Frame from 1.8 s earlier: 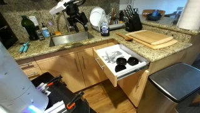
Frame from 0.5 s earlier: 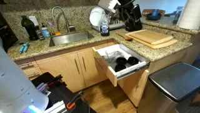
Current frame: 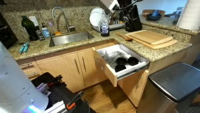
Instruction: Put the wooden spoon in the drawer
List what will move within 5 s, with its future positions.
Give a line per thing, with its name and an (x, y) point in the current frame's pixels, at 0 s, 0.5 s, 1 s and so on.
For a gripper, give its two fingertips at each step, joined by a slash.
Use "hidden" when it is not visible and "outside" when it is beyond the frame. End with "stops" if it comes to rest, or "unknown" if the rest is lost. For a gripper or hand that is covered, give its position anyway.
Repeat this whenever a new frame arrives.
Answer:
gripper: (135, 21)/(126, 15) outside (125, 22)/(122, 13) (133, 27)/(131, 17) (128, 26)/(129, 18) (131, 29)/(132, 22) (132, 37)/(134, 30) (131, 41)/(132, 34) (124, 40)/(125, 33) (133, 42)/(131, 35) (135, 42)/(132, 35)

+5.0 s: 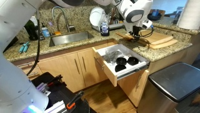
wooden spoon: (125, 37) (125, 37) (125, 37) (125, 37) (125, 37) (125, 37) (124, 37) (121, 35) (122, 24) (130, 25) (125, 39)
gripper: (135, 42)/(132, 35) (131, 43)/(128, 36) (132, 43)/(129, 36) (132, 43)/(129, 36) (132, 42)/(129, 36) (131, 41)/(130, 38) (131, 40)/(131, 39) (128, 38)/(128, 38) (131, 21)/(130, 20) (140, 21)/(140, 21) (131, 38)/(131, 38)

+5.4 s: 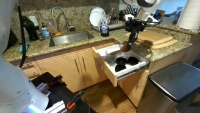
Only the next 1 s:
wooden spoon: (121, 51) (127, 55) (127, 56)
gripper: (128, 47)/(128, 47) (138, 56)/(138, 55) (137, 59)/(136, 56)

